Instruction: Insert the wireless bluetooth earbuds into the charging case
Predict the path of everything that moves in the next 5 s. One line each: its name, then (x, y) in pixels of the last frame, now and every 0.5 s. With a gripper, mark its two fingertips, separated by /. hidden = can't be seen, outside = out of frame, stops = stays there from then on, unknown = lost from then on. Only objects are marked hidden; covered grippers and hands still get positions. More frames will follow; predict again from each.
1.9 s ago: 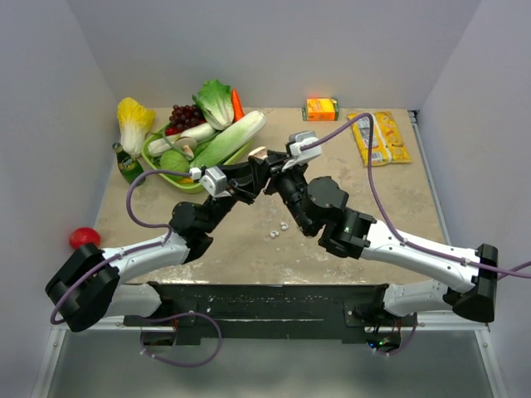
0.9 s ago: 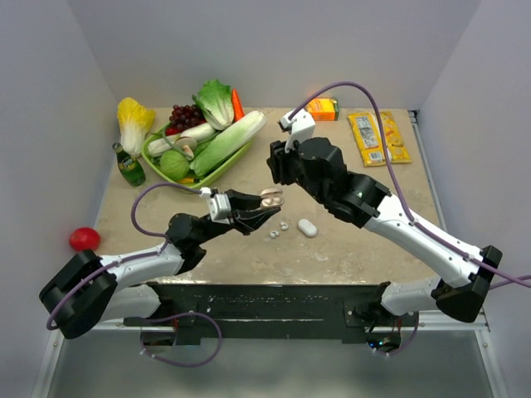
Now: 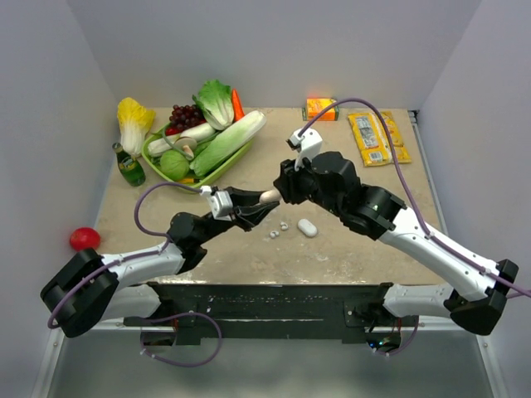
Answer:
beige charging case: (270, 197) (278, 173) (290, 181) hidden hidden (288, 191) stops
robot's left gripper: (274, 192)/(278, 200) (279, 175)/(285, 177) (288, 190)/(294, 191) (278, 190)/(298, 191) (244, 196)/(268, 194) (241, 233)/(263, 234) (240, 230)/(255, 230) (252, 227)/(266, 230) (281, 219)/(301, 229) (256, 227)/(269, 231) (248, 234)/(261, 237)
robot's right gripper: (275, 182)/(283, 178) (299, 192)/(314, 189) (305, 201)/(320, 198) (305, 205)/(321, 203) (306, 210)/(326, 208) (301, 224)/(319, 222) (300, 225)/(321, 224) (307, 211)/(325, 213) (320, 212)/(337, 214) (326, 224)/(326, 224) (318, 228)/(318, 228)

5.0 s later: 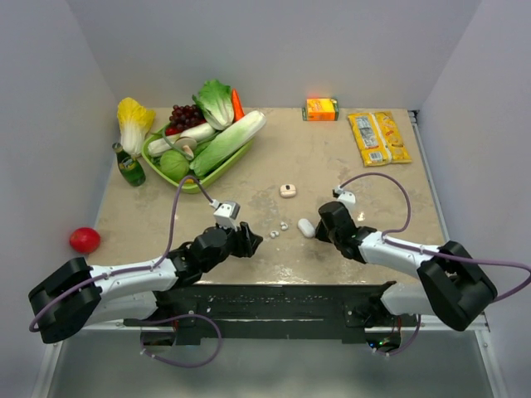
white charging case: (306, 228) (298, 225) (290, 216) (289, 214) (289, 214) (288, 214) (288, 215) (287, 216) (287, 219) (284, 223) (284, 222)
white earbud: (284, 226) (283, 226) (277, 222) (275, 221) (275, 221) (275, 221) (274, 221) (273, 221) (272, 221) (271, 220) hidden
robot's left gripper: (248, 234)/(261, 237) (248, 236)/(260, 239) (244, 236)/(260, 240) (238, 237)/(256, 239) (237, 235)/(254, 237) (236, 235)/(254, 237) (237, 235)/(253, 234) (231, 237)/(252, 236) (232, 239)/(253, 238) (232, 241)/(255, 240) (267, 210)/(291, 222)
robot's right gripper: (318, 228)/(318, 228) (305, 230)/(305, 230) (287, 225)/(289, 225) (295, 216)/(300, 216) (303, 206)/(304, 206) (299, 213)/(299, 213) (301, 208)/(304, 209) (294, 202)/(296, 202) (296, 209)/(297, 210) (295, 221)/(298, 221) (308, 207)/(316, 207)

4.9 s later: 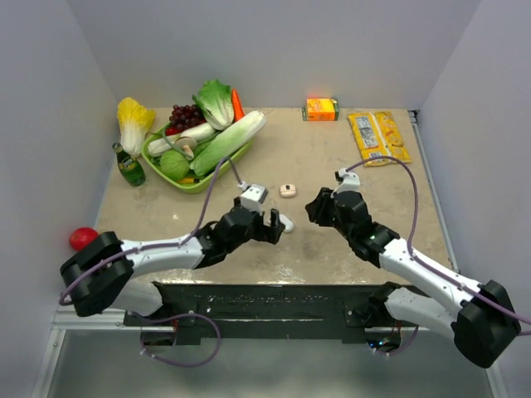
white charging case: (284, 223) (288, 216) (291, 218) (291, 218) (291, 217) (291, 217) hidden hidden hidden (258, 248) (270, 241)
robot's left gripper: (260, 216)/(284, 225) (270, 212)/(290, 231) (277, 215)/(293, 234) (277, 215)/(292, 233) (275, 213)/(291, 231) (275, 214)/(291, 231) (276, 216)/(290, 231) (272, 215)/(286, 230) (271, 192)/(289, 207) (253, 239)/(264, 258) (268, 230)/(277, 252)
robot's right gripper: (307, 206)/(315, 207) (316, 210)/(325, 209) (316, 214)/(326, 212) (316, 214)/(326, 213) (316, 215)/(326, 214) (316, 216)/(326, 214) (316, 216)/(326, 215) (317, 215)/(327, 214) (317, 213)/(331, 212) (293, 214)/(311, 208) (271, 235)/(288, 225)

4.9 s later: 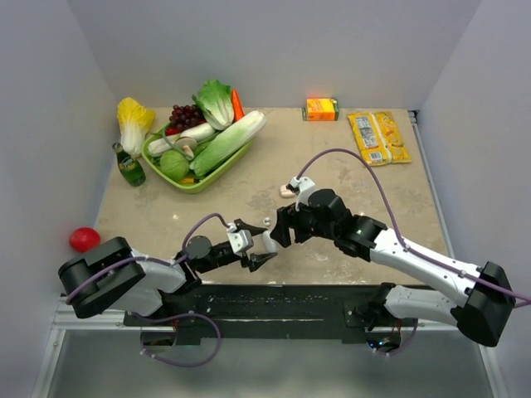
white charging case: (270, 241) (273, 240) (273, 238) (274, 234) (273, 232) (273, 231) (275, 228) (285, 215) (295, 210) (295, 216) (289, 221)
robot's left gripper: (268, 230)/(277, 252) (272, 227)/(281, 250) (272, 224)/(281, 248) (270, 222)/(280, 245) (269, 220)/(279, 243) (268, 218)/(279, 242) (268, 217)/(279, 241) (263, 203)/(281, 231) (275, 200)/(291, 226) (283, 210)/(290, 238) (290, 206)/(295, 233)
robot's right gripper: (271, 235)/(288, 225) (267, 231)/(283, 221) (269, 227)/(286, 218) (276, 221)/(294, 213) (276, 218)/(291, 211) (273, 220)/(281, 217) (276, 220)/(276, 220) (288, 203)/(288, 203) (300, 196)/(300, 196) (299, 202)/(299, 202) (296, 205)/(296, 205)

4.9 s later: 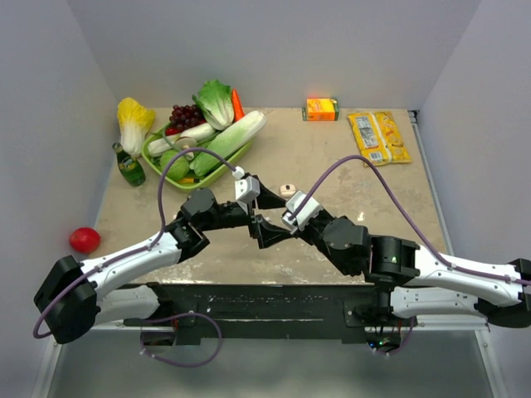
white charging case: (290, 221) (288, 221) (286, 221) (285, 221) (281, 221) (260, 222) (240, 223) stops
robot's left gripper: (289, 205)/(295, 233) (293, 209)/(295, 234) (296, 214)/(297, 235) (298, 223)/(298, 231) (290, 223)/(291, 231) (262, 224)/(265, 231) (245, 224)/(249, 231) stops
robot's right gripper: (295, 206)/(295, 206) (294, 206)/(295, 206) (292, 207)/(292, 207) (293, 207)/(293, 207) (285, 214)/(296, 203) (290, 203)/(303, 195) (273, 231)/(281, 227) (254, 218)/(264, 214) (253, 220)/(262, 215) (254, 222)/(263, 217) (257, 223)/(267, 218)

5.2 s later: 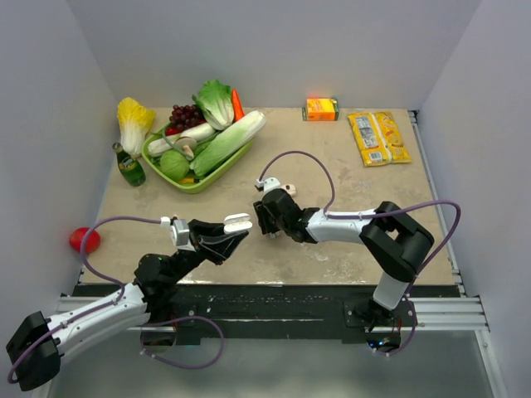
white charging case: (238, 223) (238, 223) (239, 223) (239, 223) (239, 223) (239, 223) (242, 224) (257, 231) (270, 240) (270, 244) (271, 247)
white earbud: hidden hidden hidden hidden hidden hidden (288, 231) (285, 239) (281, 247) stops
robot's left gripper: (243, 223)/(247, 230) (244, 223)/(247, 230) (244, 223)/(248, 230) (245, 223)/(248, 230) (245, 224)/(249, 230) (245, 224)/(249, 230) (245, 222)/(249, 228) (266, 231)/(267, 240) (277, 243)/(277, 252) (277, 246)/(276, 255) (278, 248)/(277, 258)
robot's right gripper: (260, 222)/(269, 218) (264, 220)/(272, 217) (274, 222)/(279, 220) (273, 223)/(280, 219) (271, 218)/(276, 216) (275, 215)/(275, 215) (276, 219)/(276, 219) (287, 242)/(287, 242) (282, 245)/(282, 245) (280, 247)/(280, 247) (281, 249)/(281, 249)

